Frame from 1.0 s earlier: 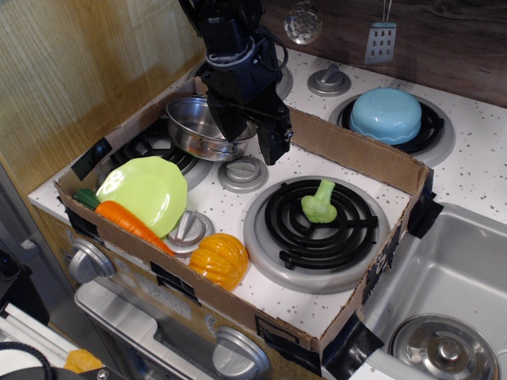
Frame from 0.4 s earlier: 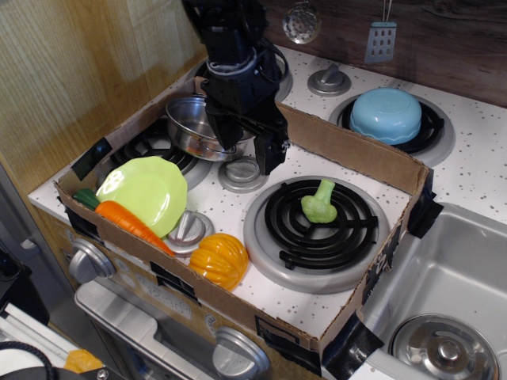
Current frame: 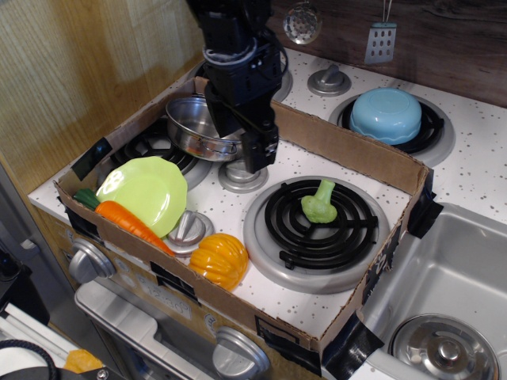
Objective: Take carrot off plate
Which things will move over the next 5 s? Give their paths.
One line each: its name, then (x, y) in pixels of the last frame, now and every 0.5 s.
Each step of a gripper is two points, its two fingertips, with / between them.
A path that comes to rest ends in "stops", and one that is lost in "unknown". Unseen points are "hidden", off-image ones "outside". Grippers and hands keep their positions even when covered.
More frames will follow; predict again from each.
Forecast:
orange toy carrot: (124, 221) (124, 221) (124, 221) (124, 221) (124, 221) (126, 222) (127, 222) (133, 221) (151, 226) (148, 207) (181, 160)
light green plate: (142, 199) (142, 199) (142, 199) (142, 199) (142, 199) (142, 199) (142, 199) (158, 203) (173, 216) stops
black robot gripper: (253, 170)/(224, 136) (211, 168)/(208, 135) (158, 187)/(189, 154) (128, 203)/(169, 166) (117, 206)/(161, 170) (104, 209)/(148, 175) (95, 210)/(140, 178) (106, 224)/(142, 189) (125, 231)/(152, 202) (117, 211)/(142, 187) (141, 169)/(161, 146)

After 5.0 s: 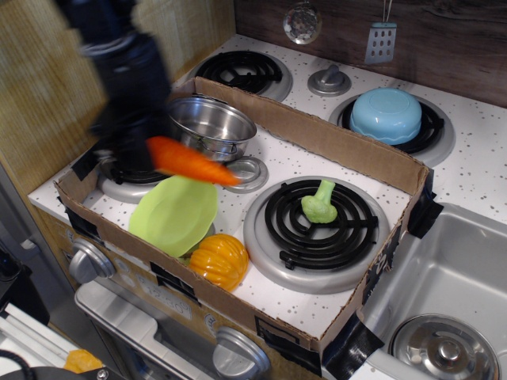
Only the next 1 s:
orange toy carrot: (181, 160) (294, 125) (337, 120)
black robot gripper: (141, 169)/(161, 146) (253, 140)/(260, 119) (300, 133)/(304, 112)

